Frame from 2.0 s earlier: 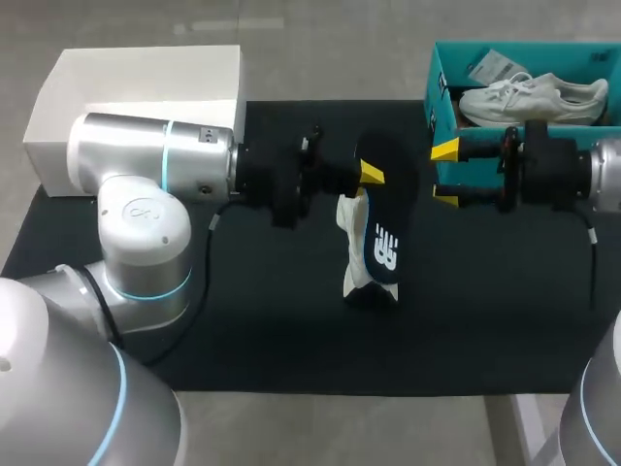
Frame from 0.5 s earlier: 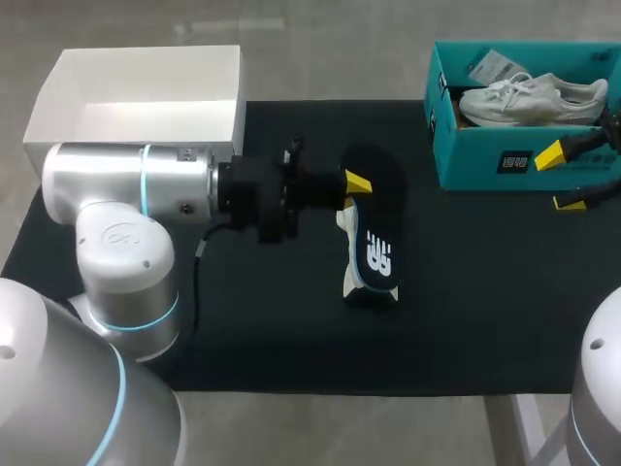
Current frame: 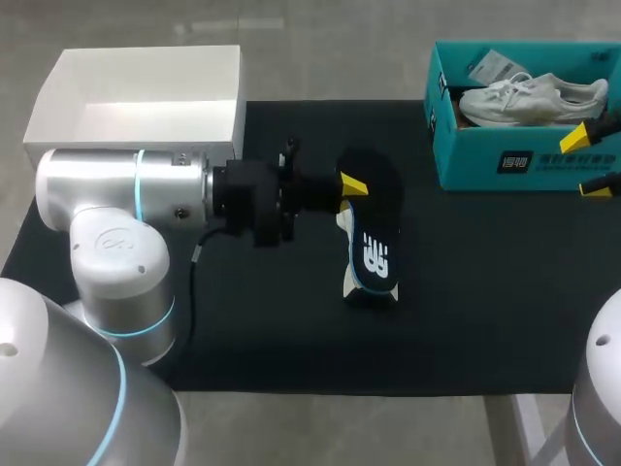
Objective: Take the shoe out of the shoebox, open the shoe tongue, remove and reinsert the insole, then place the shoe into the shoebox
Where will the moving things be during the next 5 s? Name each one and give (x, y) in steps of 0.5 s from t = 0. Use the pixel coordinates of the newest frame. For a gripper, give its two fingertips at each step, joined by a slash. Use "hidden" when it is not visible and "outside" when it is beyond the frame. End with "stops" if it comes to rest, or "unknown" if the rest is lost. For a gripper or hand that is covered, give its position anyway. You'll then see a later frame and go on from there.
black and blue insole: (372, 218) (372, 218) (372, 220) (365, 224) (372, 238) (383, 241) (382, 246) (383, 254) (383, 254) (381, 248) (381, 243)
robot's left gripper: (366, 193)/(366, 194) (365, 193)/(365, 195) (365, 195)/(365, 197) (353, 199)/(352, 201) (359, 229)/(359, 231) (377, 228)/(377, 230) (374, 229)/(373, 231) (378, 238)/(377, 240) (374, 245)/(373, 246) (373, 244)/(372, 246) (373, 238)/(373, 239)

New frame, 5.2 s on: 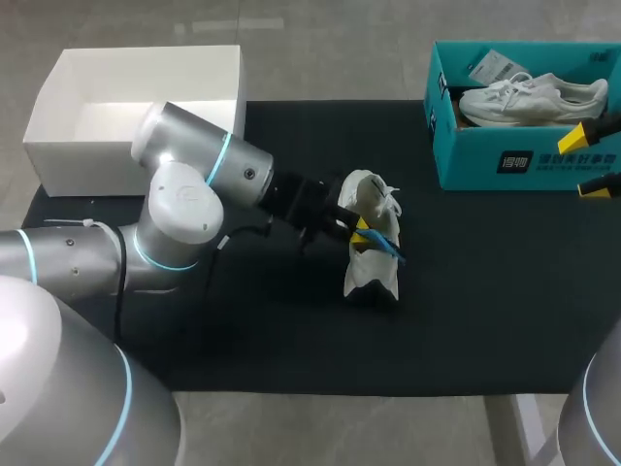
black and blue insole: (381, 243) (381, 240) (381, 237) (381, 234) (379, 230) (377, 230) stops
robot's left gripper: (371, 238)/(370, 239) (370, 233)/(369, 235) (381, 225)/(375, 239) (373, 235)/(373, 236) (369, 231)/(369, 231) (376, 224)/(373, 236) (377, 234)/(373, 244) (371, 231)/(371, 232) (369, 227)/(369, 228) (377, 225)/(370, 245) (370, 243)/(369, 244)

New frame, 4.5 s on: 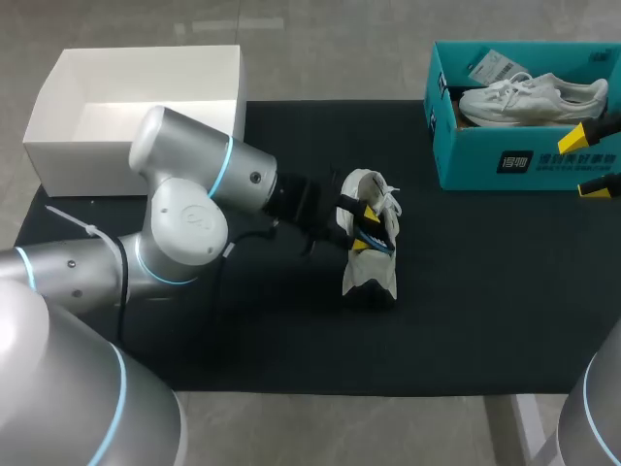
robot's left gripper: (377, 225)/(370, 245) (370, 243)/(369, 244) (372, 239)/(372, 240) (378, 225)/(370, 245) (372, 245)/(372, 245) (372, 237)/(372, 237) (377, 252)/(377, 252) (383, 216)/(370, 243) (374, 212)/(368, 219) (373, 208)/(373, 208) (376, 229)/(376, 229)

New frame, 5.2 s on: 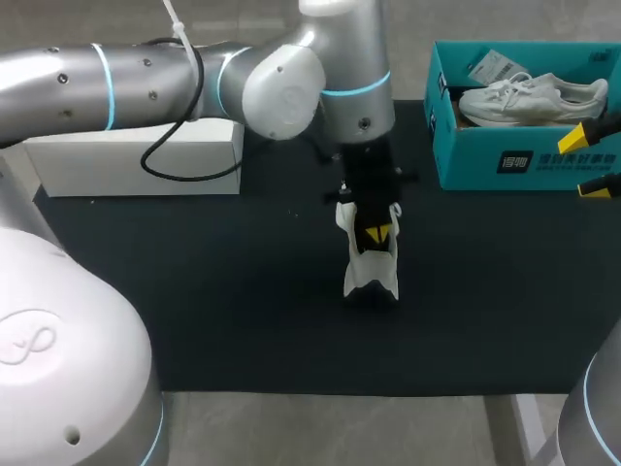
robot's left gripper: (380, 239)/(380, 239) (376, 260)/(376, 260) (387, 265)/(387, 265) (379, 255)/(379, 255) (374, 267)/(374, 267) (379, 265)/(379, 265) (369, 257)/(369, 257) (378, 260)/(378, 260) (379, 264)/(379, 264) (384, 260)/(384, 260) (375, 260)/(375, 260)

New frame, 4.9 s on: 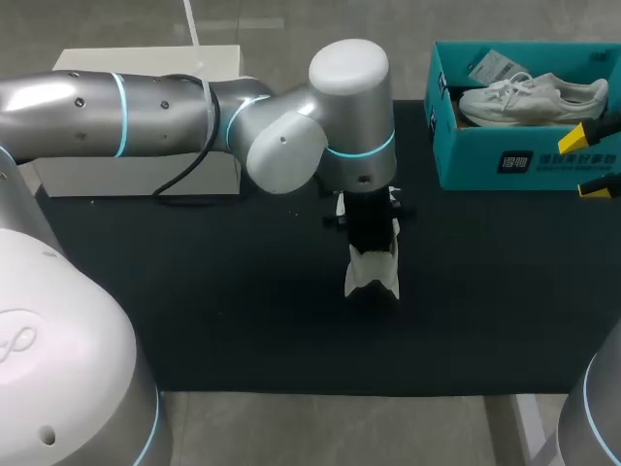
robot's left gripper: (375, 254)/(375, 254) (385, 252)/(385, 252) (382, 235)/(373, 237) (400, 230)/(357, 236) (403, 215)/(356, 223) (393, 179)/(350, 191) (388, 186)/(380, 188) (371, 207)/(371, 207) (377, 206)/(377, 206) (375, 201)/(375, 201) (369, 207)/(369, 207)

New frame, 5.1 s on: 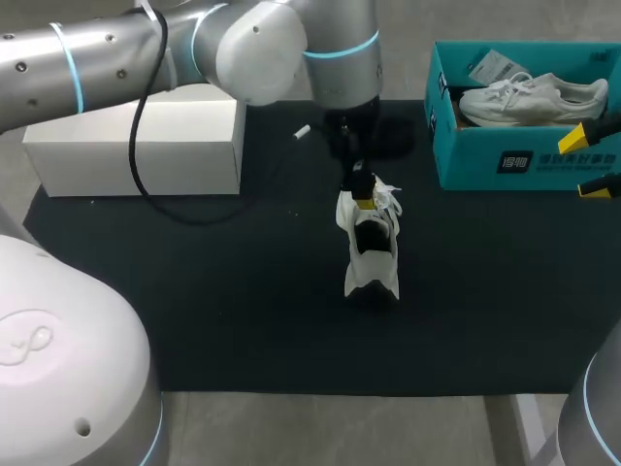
white sneaker with black heel: (371, 238) (371, 238) (371, 238) (371, 238) (371, 238) (371, 218) (371, 198) (370, 175) (368, 145) (364, 143) (347, 136)
robot's left gripper: (368, 208)/(368, 208) (378, 213)/(378, 213) (379, 231)/(379, 252) (383, 252)/(381, 282) (376, 275)/(377, 295) (376, 287)/(376, 292) (373, 262)/(373, 267) (369, 214)/(368, 219) (363, 185)/(362, 190) (363, 185)/(362, 190) (344, 186)/(342, 191)

